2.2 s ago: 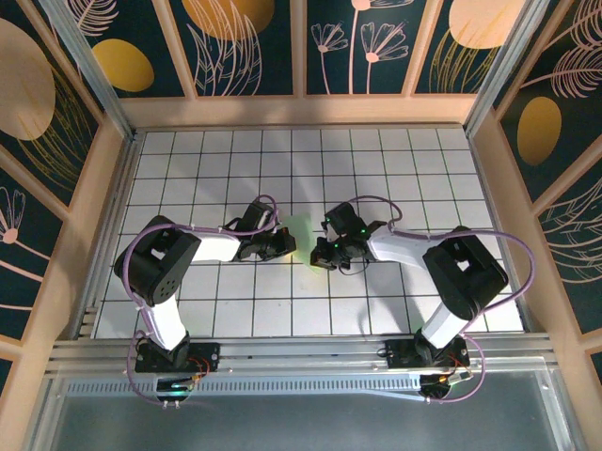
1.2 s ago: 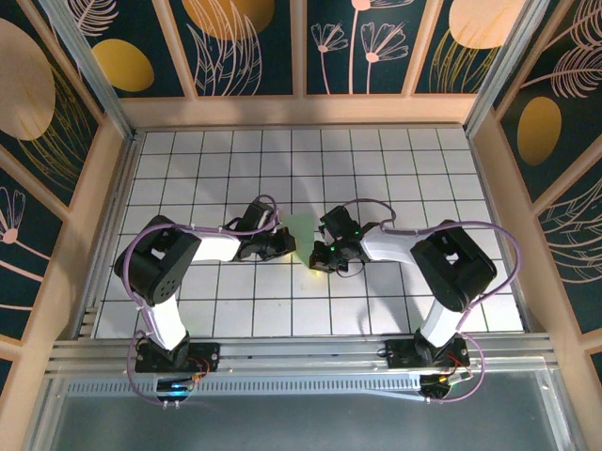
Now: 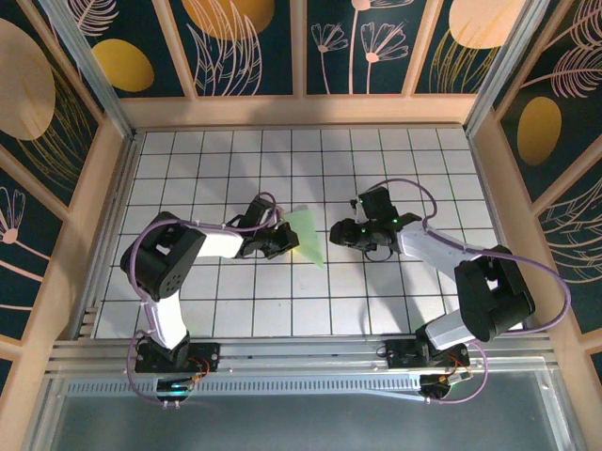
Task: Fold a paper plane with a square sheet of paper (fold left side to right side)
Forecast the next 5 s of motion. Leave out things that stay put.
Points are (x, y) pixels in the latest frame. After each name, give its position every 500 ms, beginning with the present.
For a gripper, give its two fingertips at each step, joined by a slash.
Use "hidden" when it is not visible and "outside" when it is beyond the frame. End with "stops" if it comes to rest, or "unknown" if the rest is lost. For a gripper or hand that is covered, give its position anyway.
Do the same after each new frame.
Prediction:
robot's left gripper: (298, 244)/(298, 244) (290, 238)/(297, 234) (270, 235)/(278, 229) (275, 230)/(283, 224) (284, 224)/(289, 220) (287, 221)/(287, 221) (291, 220)/(291, 220) (291, 221)/(291, 221) (291, 221)/(292, 221) (291, 221)/(291, 221) (292, 216)/(293, 216)
robot's right gripper: (332, 238)/(345, 242) (319, 236)/(331, 236) (315, 238)/(317, 238) (317, 232)/(317, 232) (317, 232)/(317, 232) (321, 225)/(334, 224) (302, 250)/(318, 244) (307, 252)/(320, 246) (310, 251)/(320, 247) stops

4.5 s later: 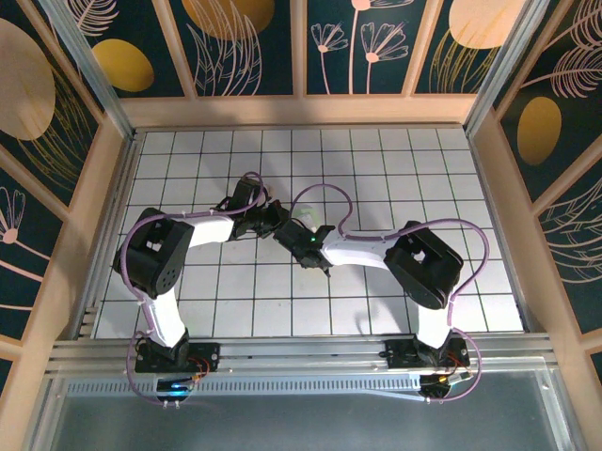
robot's left gripper: (291, 221)/(291, 221) (292, 216)/(293, 216) (292, 217)/(293, 216) (269, 213)/(276, 207) (268, 225)/(275, 220) (289, 237)/(297, 232) (294, 231)/(303, 226) stops

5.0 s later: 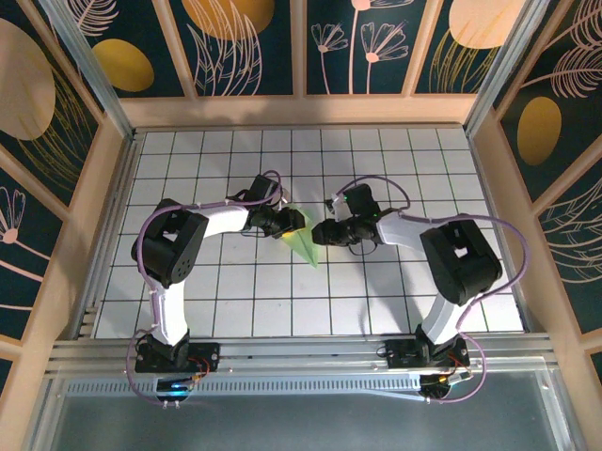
robot's right gripper: (312, 239)/(321, 240) (302, 244)/(310, 244) (300, 243)/(306, 243) (299, 242)/(307, 242) (311, 233)/(320, 235) (309, 234)/(314, 235) stops

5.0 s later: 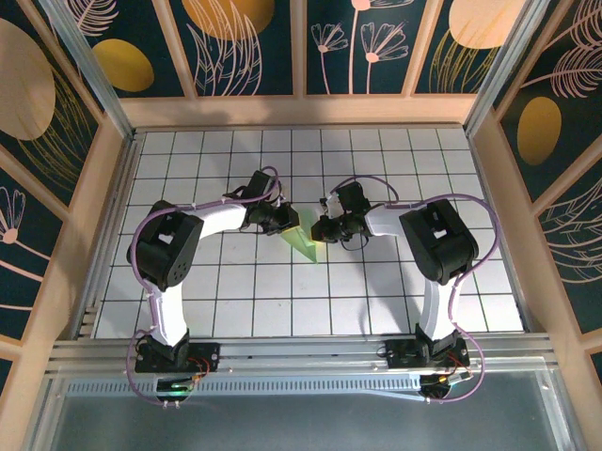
robot's right gripper: (312, 238)/(312, 238) (312, 238)/(312, 238) (312, 238)/(312, 238) (311, 236)/(313, 237) (319, 223)/(320, 224) (308, 247)/(309, 247) (307, 258)/(307, 258) (306, 261)/(306, 261) (311, 242)/(312, 243) (311, 242)/(315, 244) (312, 253)/(313, 254)

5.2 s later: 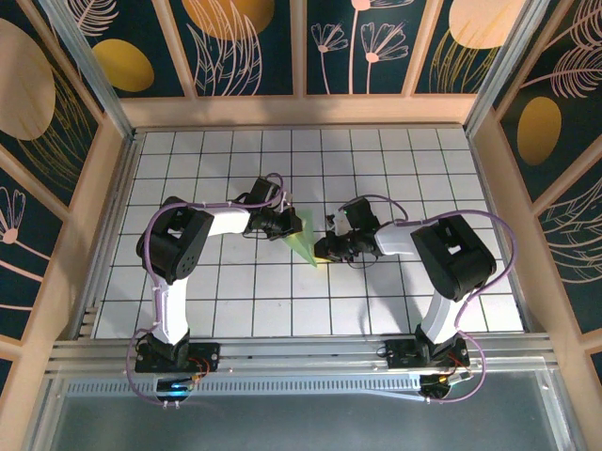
robot's right gripper: (313, 256)/(314, 256) (311, 259)/(312, 259) (312, 258)/(312, 258) (311, 260)/(311, 260) (310, 263)/(311, 263) (310, 263)/(310, 263) (311, 264)/(311, 264) (312, 265)/(312, 265) (313, 270)/(314, 270) (312, 252)/(312, 252) (309, 252)/(309, 252)

